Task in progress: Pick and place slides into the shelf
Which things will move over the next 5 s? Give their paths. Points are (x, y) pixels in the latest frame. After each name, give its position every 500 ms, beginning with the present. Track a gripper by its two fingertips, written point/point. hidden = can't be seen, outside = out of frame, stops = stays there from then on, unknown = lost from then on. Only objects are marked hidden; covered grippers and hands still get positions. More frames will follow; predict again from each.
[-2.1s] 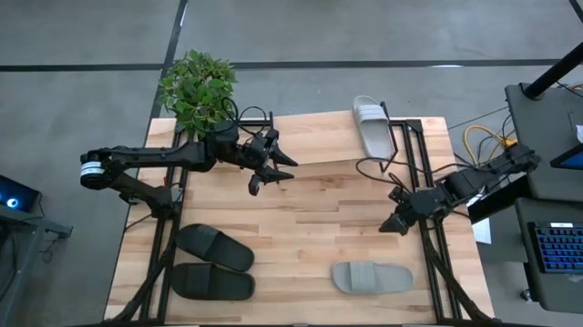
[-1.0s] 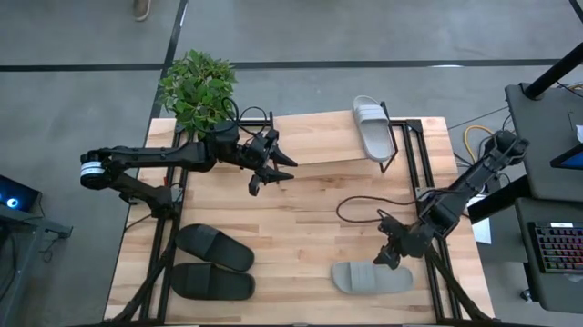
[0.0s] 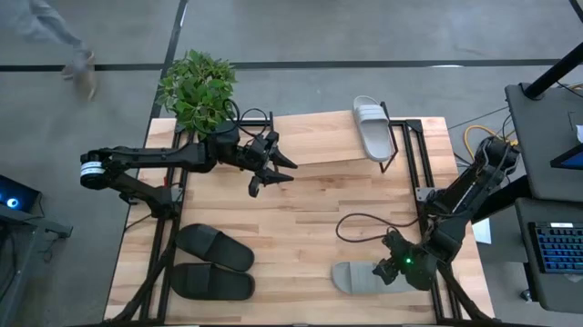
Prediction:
light gray slide sandal: (372, 278) (372, 278) (372, 278) (372, 278) (372, 278) (371, 278) (370, 277) (368, 276) (368, 276) (368, 276) (364, 266)
robot's right gripper: (374, 272)/(381, 267) (375, 274)/(382, 269) (371, 275)/(378, 271) (366, 273)/(374, 269) (362, 276)/(369, 272) (360, 274)/(366, 269) (357, 272)/(363, 267) (359, 275)/(365, 270) (362, 274)/(365, 271) (364, 271)/(364, 271) (359, 270)/(359, 270)

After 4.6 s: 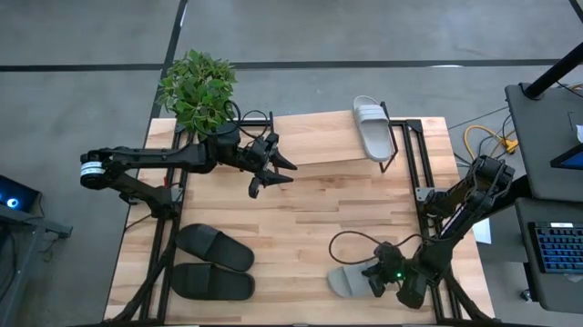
light gray slide sandal: (368, 276) (363, 264) (362, 245) (364, 223) (365, 201) (367, 189) (367, 183) (366, 183) (364, 181) stops
robot's left gripper: (297, 170)/(294, 180) (297, 170)/(294, 180) (297, 170)/(294, 180) (297, 168)/(294, 178) (300, 170)/(297, 180) (312, 179)/(308, 189) (320, 185)/(317, 195) (323, 179)/(322, 190) (325, 174)/(325, 184) (333, 174)/(333, 185) (342, 175)/(342, 185)
robot's right gripper: (362, 271)/(362, 271) (357, 267)/(357, 267) (355, 244)/(355, 244) (364, 221)/(364, 221) (359, 208)/(359, 208) (361, 195)/(361, 195) (360, 192)/(360, 192) (356, 192)/(356, 192) (355, 188)/(355, 188) stops

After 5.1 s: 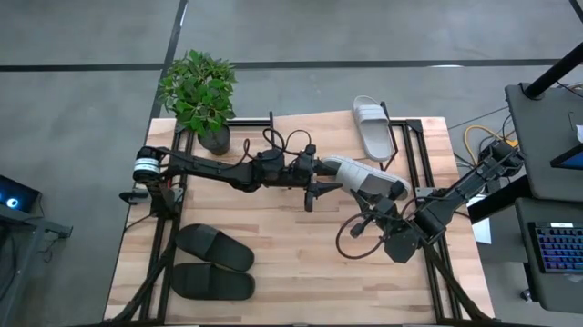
light gray slide sandal: (364, 177) (364, 180) (364, 181) (362, 179) (361, 177) (357, 173) (352, 171) (347, 174) (346, 179) (345, 183) (342, 188)
robot's left gripper: (342, 175)/(342, 185) (342, 180)/(342, 180) (341, 183)/(341, 183) (338, 177)/(338, 177) (338, 174)/(338, 174) (333, 167)/(333, 167) (328, 168)/(328, 168) (325, 172)/(325, 172) (323, 178)/(323, 178) stops
robot's right gripper: (351, 189)/(351, 189) (349, 191)/(349, 191) (346, 194)/(347, 193) (345, 195)/(347, 192) (345, 195)/(348, 191) (346, 197)/(351, 191) (353, 202)/(357, 195) (366, 203)/(371, 196) (363, 208)/(370, 197) (354, 226)/(357, 216) (337, 222)/(338, 216)

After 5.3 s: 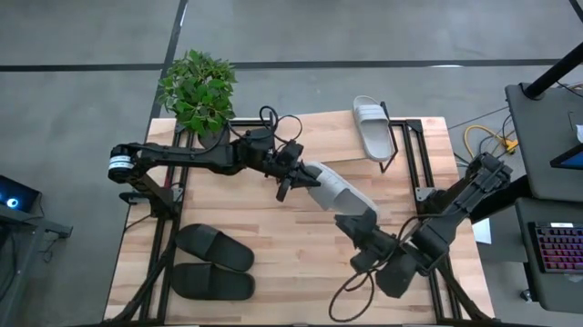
light gray slide sandal: (340, 192) (339, 193) (339, 193) (337, 196) (335, 198) (334, 198) (332, 199) (335, 188) (343, 162) (349, 155) (344, 149)
robot's left gripper: (320, 183)/(320, 183) (320, 184)/(320, 184) (320, 185)/(320, 185) (319, 187)/(319, 187) (319, 187)/(319, 187) (321, 182)/(318, 192) (307, 165)/(301, 179) (286, 161)/(279, 177) (288, 165)/(283, 179) (276, 171)/(270, 189) (276, 176)/(271, 193)
robot's right gripper: (336, 221)/(335, 216) (338, 205)/(336, 200) (334, 196)/(332, 191) (328, 193)/(328, 191) (328, 193)/(328, 193) (328, 192)/(328, 192) (330, 192)/(330, 192) (339, 174)/(339, 174) (355, 140)/(355, 140) (359, 136)/(359, 136) (356, 128)/(356, 128)

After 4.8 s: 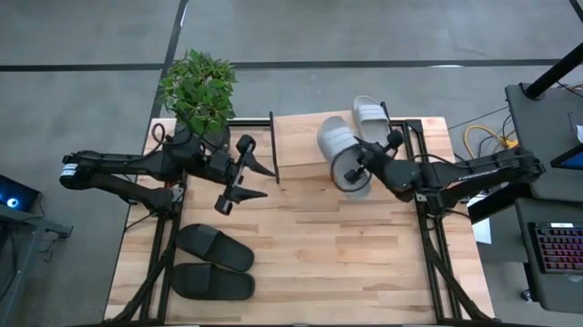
light gray slide sandal: (344, 157) (344, 137) (344, 128) (345, 129) (346, 131) (347, 131) (348, 132) (349, 133) stops
robot's right gripper: (353, 137)/(353, 137) (353, 117)/(353, 117) (352, 109)/(352, 109) (350, 111)/(350, 111) (354, 115)/(354, 115) (356, 115)/(356, 115) (357, 116)/(357, 116) (354, 119)/(358, 116) (356, 123)/(364, 118) (357, 125)/(365, 120) (351, 133)/(359, 127)

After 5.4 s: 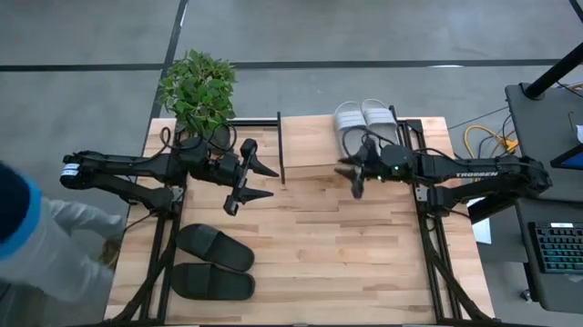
robot's left gripper: (279, 176)/(274, 193) (279, 176)/(274, 193) (277, 185)/(270, 202) (269, 185)/(267, 198) (251, 206)/(251, 218) (250, 224)/(250, 238) (233, 234)/(237, 248) (208, 236)/(216, 248) (205, 237)/(214, 247) (204, 240)/(213, 250) (200, 236)/(208, 246)
robot's right gripper: (334, 169)/(337, 162) (340, 197)/(339, 189) (341, 207)/(340, 200) (341, 209)/(340, 202) (341, 207)/(340, 201) stops

